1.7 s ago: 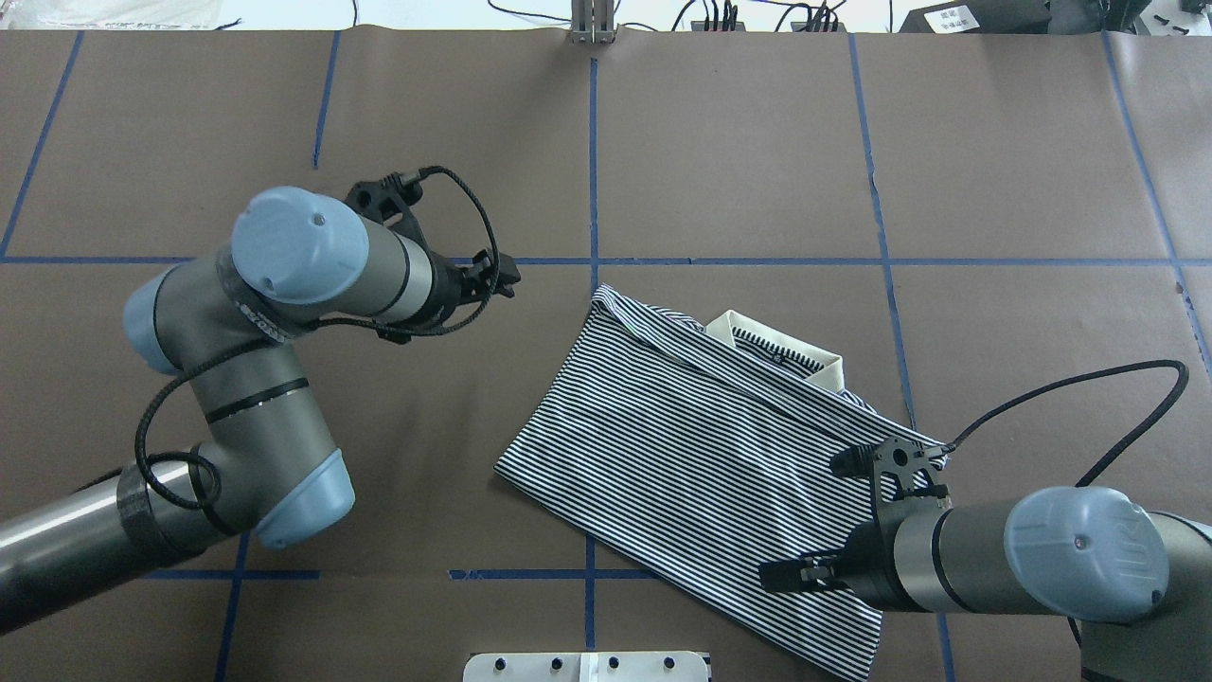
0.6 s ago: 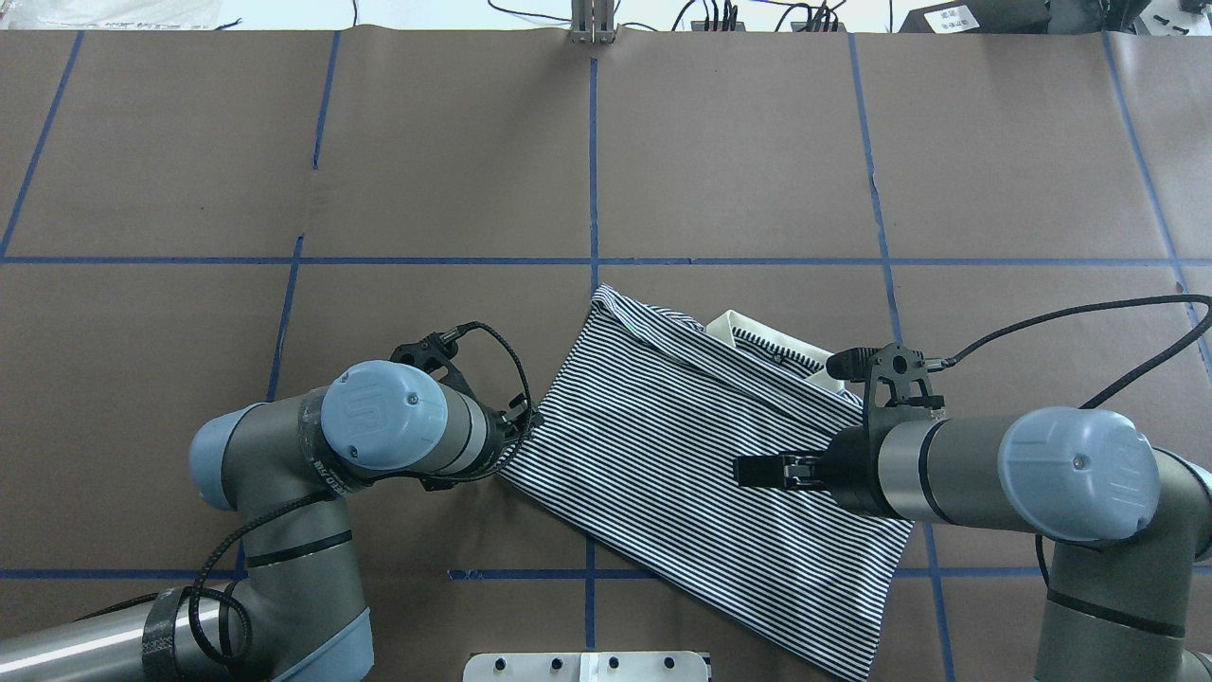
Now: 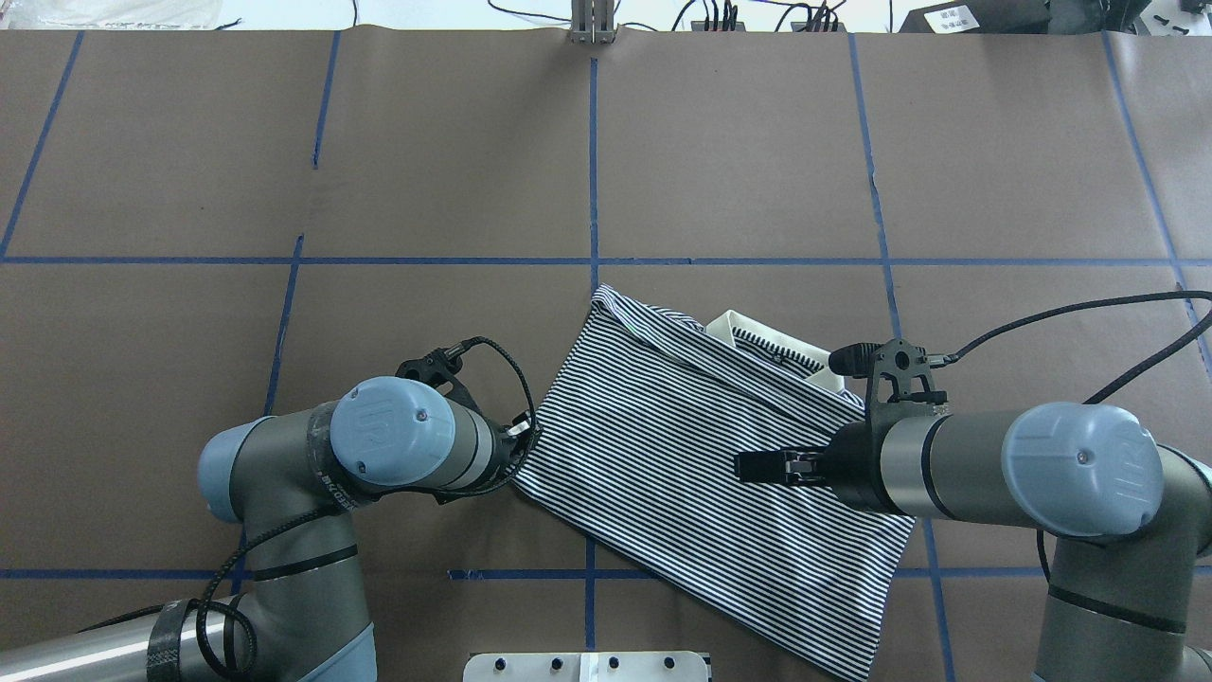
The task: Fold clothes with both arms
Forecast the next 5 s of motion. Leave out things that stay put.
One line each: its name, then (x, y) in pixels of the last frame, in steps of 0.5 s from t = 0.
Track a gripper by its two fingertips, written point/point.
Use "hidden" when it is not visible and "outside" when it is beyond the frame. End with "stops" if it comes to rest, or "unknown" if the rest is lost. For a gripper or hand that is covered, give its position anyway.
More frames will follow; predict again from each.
striped shirt with white collar: (720, 472) (680, 450) (640, 428) (598, 388) (563, 338) (551, 328) stops
robot's left gripper: (497, 471)/(523, 453) (508, 459)/(509, 457) (458, 359)/(460, 358) (448, 229)/(450, 228) (480, 146)/(482, 145) (470, 140)/(476, 137) (437, 143)/(486, 127) (380, 170)/(449, 154) (363, 185)/(436, 169) (357, 192)/(430, 175) (357, 194)/(430, 178)
robot's right gripper: (737, 465)/(807, 464) (738, 464)/(807, 463) (737, 463)/(807, 462) (739, 458)/(809, 457) (743, 448)/(812, 448) (744, 448)/(813, 448) (743, 444)/(812, 443) (677, 422)/(752, 411) (624, 424)/(688, 410) (618, 472)/(672, 439) (613, 472)/(651, 444)

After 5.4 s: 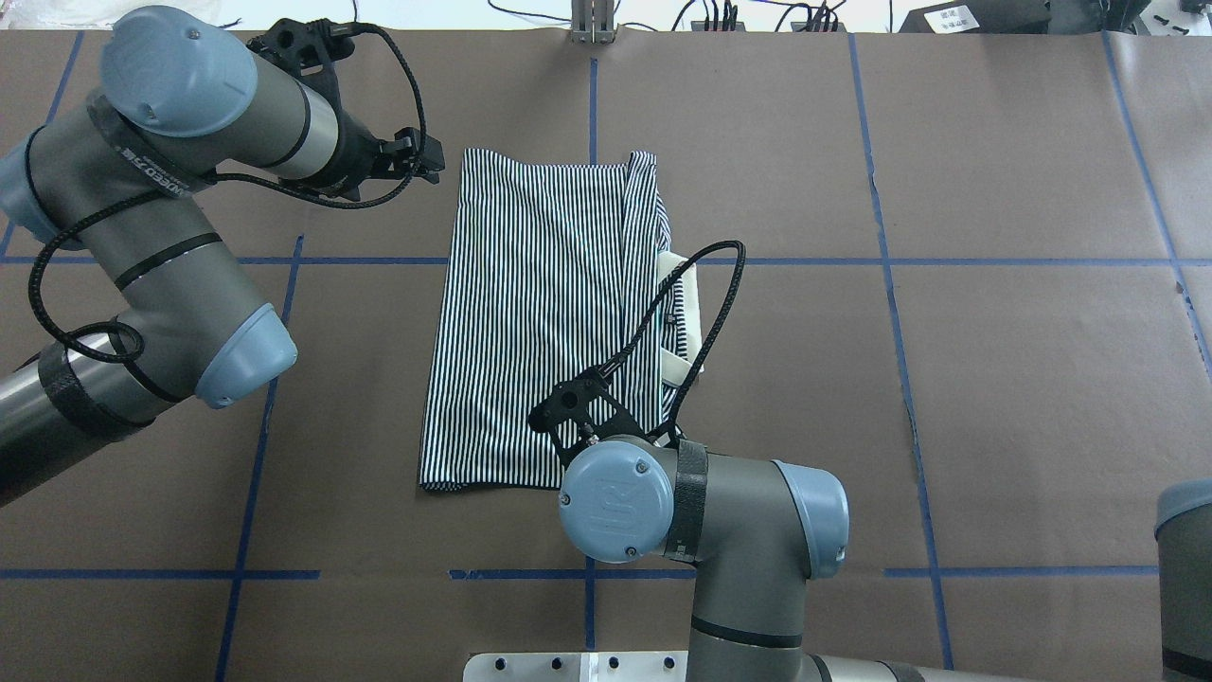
striped shirt with white collar: (551, 328) (551, 328) (551, 328) (551, 328) (551, 328) (552, 328) (553, 328) (569, 333) (581, 342) stops
robot's right gripper: (622, 464)/(638, 451) (631, 461)/(634, 459) (613, 477)/(648, 450) (618, 482)/(654, 455) (634, 471)/(640, 467) (643, 454)/(644, 453) (693, 445)/(694, 445) (720, 463)/(720, 463) (738, 473)/(741, 472) (718, 423)/(762, 404) (674, 339)/(739, 312)

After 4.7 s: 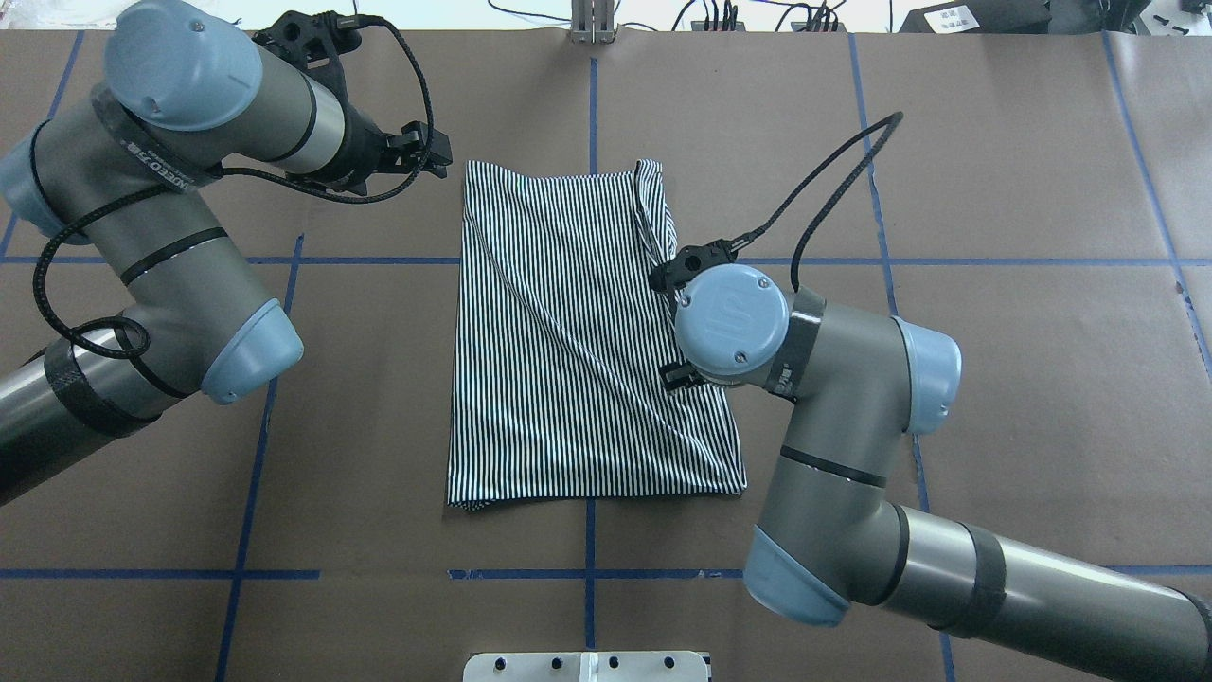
striped shirt with white collar: (583, 343) (583, 343) (584, 343) (605, 342) (626, 342) (642, 341) stops
robot's left gripper: (367, 186)/(440, 170) (364, 182)/(437, 167) (364, 181)/(437, 167) (364, 181)/(437, 166) (365, 180)/(439, 166) (366, 179)/(439, 165) (366, 177)/(440, 162) (362, 147)/(439, 130) stops
robot's right gripper: (692, 376)/(757, 348) (669, 330)/(731, 305) (667, 331)/(730, 306) (678, 329)/(740, 305) (739, 311)/(801, 286) (784, 294)/(846, 266) (740, 245)/(804, 218) (673, 211)/(734, 184) (683, 221)/(742, 193) stops

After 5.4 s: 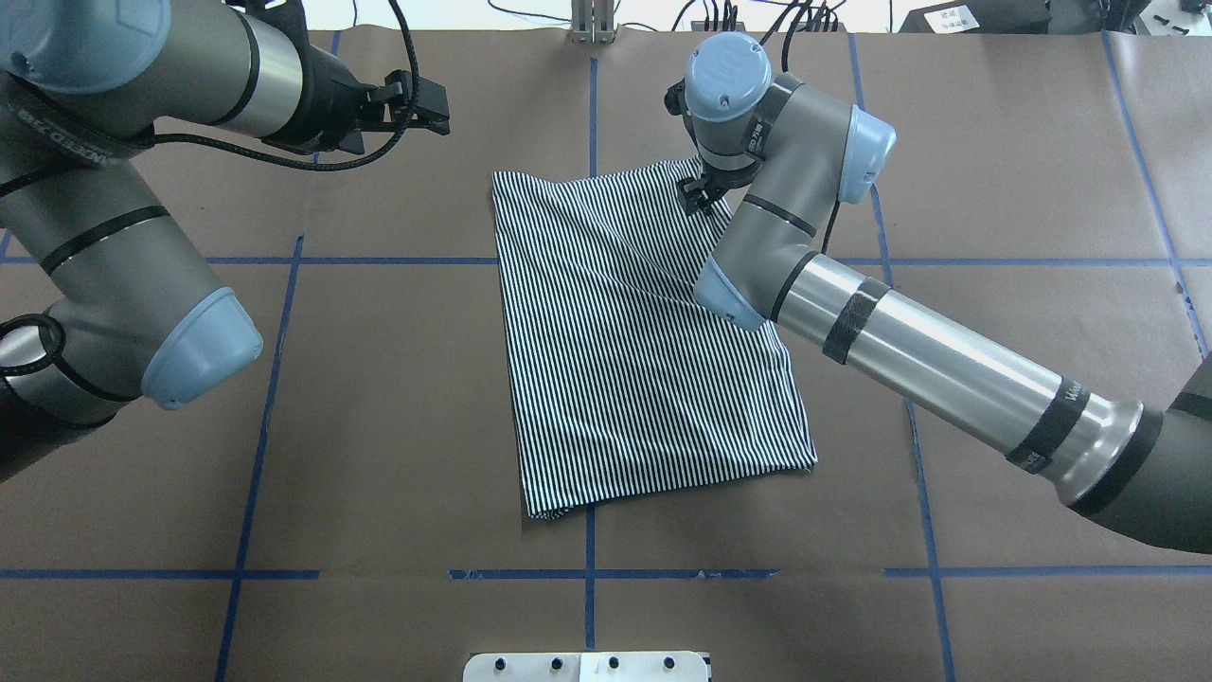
robot's left gripper: (364, 142)/(442, 125) (366, 143)/(444, 125) (395, 204)/(469, 172) (468, 388)/(535, 340) (495, 510)/(557, 458) (512, 520)/(566, 469) (517, 515)/(565, 469) (526, 510)/(559, 477) (542, 494)/(544, 493) (535, 493)/(536, 492) (525, 490)/(527, 488)
robot's right gripper: (710, 208)/(766, 179) (767, 169)/(823, 135) (749, 166)/(808, 138) (767, 218)/(833, 208) (776, 249)/(844, 245) (761, 257)/(831, 255) (760, 257)/(830, 256) (761, 257)/(830, 256) (761, 257)/(831, 257) (738, 284)/(810, 298) (677, 369)/(745, 402)

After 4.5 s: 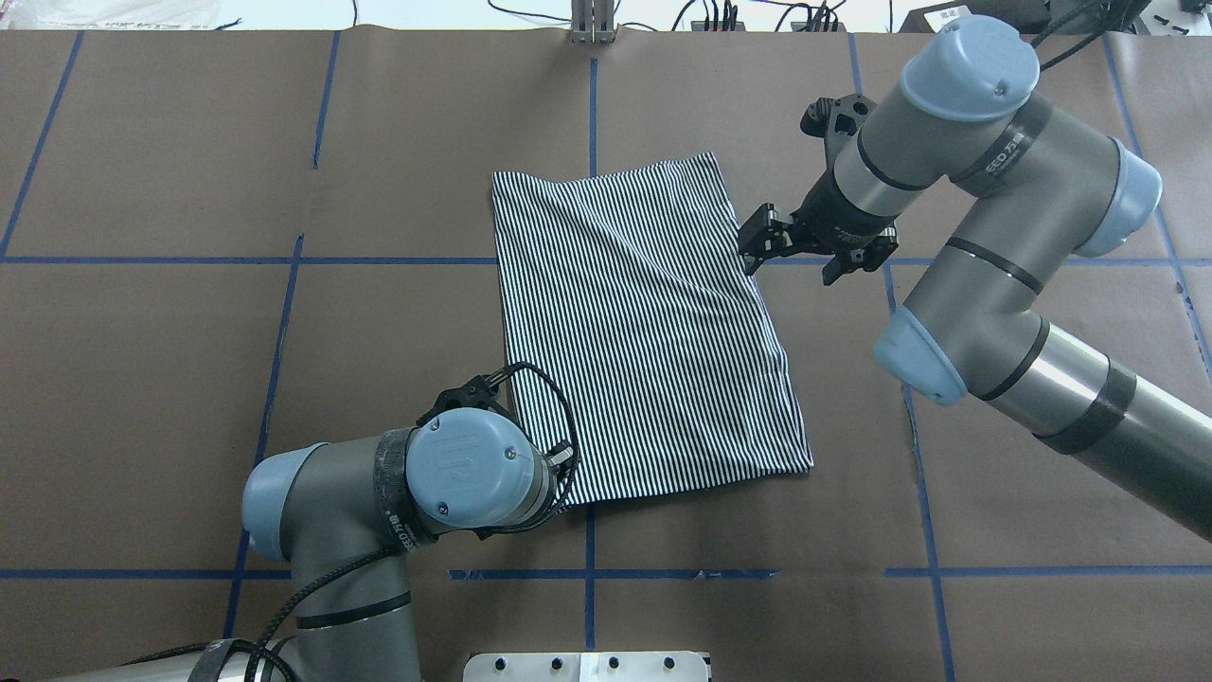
striped shirt with white collar: (642, 337) (637, 338) (634, 339) (634, 339) (634, 339) (634, 339) (634, 339) (632, 336) (629, 335) (622, 351) (610, 375)
robot's left gripper: (536, 493)/(537, 492) (526, 490)/(527, 489) (523, 487)/(525, 486) (522, 486)/(524, 484) (522, 485)/(524, 483) (520, 485)/(522, 484) (521, 485)/(522, 484) (520, 485)/(522, 484) (520, 484)/(522, 482) (519, 481)/(521, 480) (511, 508)/(513, 507)
robot's right gripper: (742, 279)/(813, 292) (680, 365)/(747, 397) (682, 400)/(742, 445) (699, 427)/(755, 474) (702, 436)/(759, 482) (695, 433)/(751, 478) (695, 438)/(751, 483) (703, 443)/(738, 472) (707, 450)/(710, 453) (702, 448)/(705, 451) (696, 456)/(699, 459)

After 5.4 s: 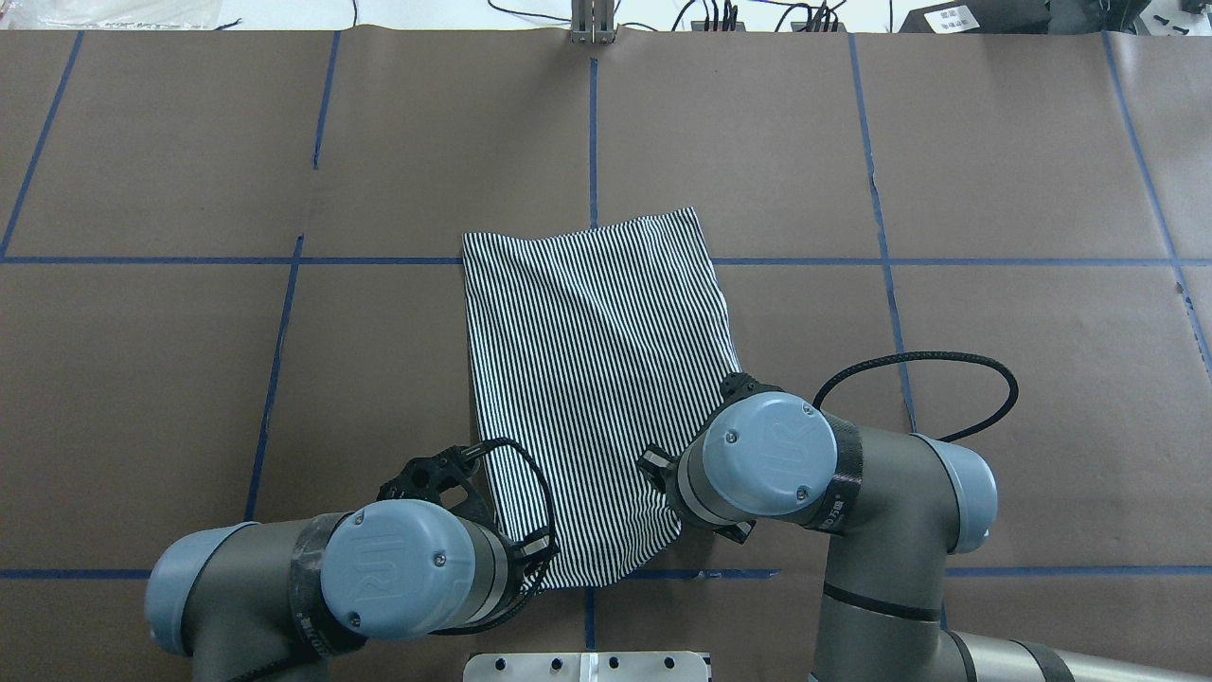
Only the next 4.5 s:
striped shirt with white collar: (600, 396) (600, 370) (599, 345) (594, 326) (589, 314) stops
robot's left gripper: (514, 572)/(516, 571) (506, 488)/(508, 487) (488, 352)/(489, 351) (480, 295)/(482, 294) (479, 271)/(481, 268) (395, 161)/(440, 116) (381, 152)/(433, 104) (377, 150)/(430, 104) (310, 106)/(369, 63) (286, 96)/(346, 54)
robot's right gripper: (676, 500)/(679, 502) (668, 456)/(672, 459) (661, 326)/(664, 329) (631, 251)/(634, 253) (624, 234)/(629, 237) (626, 146)/(668, 170) (632, 129)/(693, 153) (600, 200)/(666, 212) (604, 245)/(669, 247) (636, 245)/(699, 239)

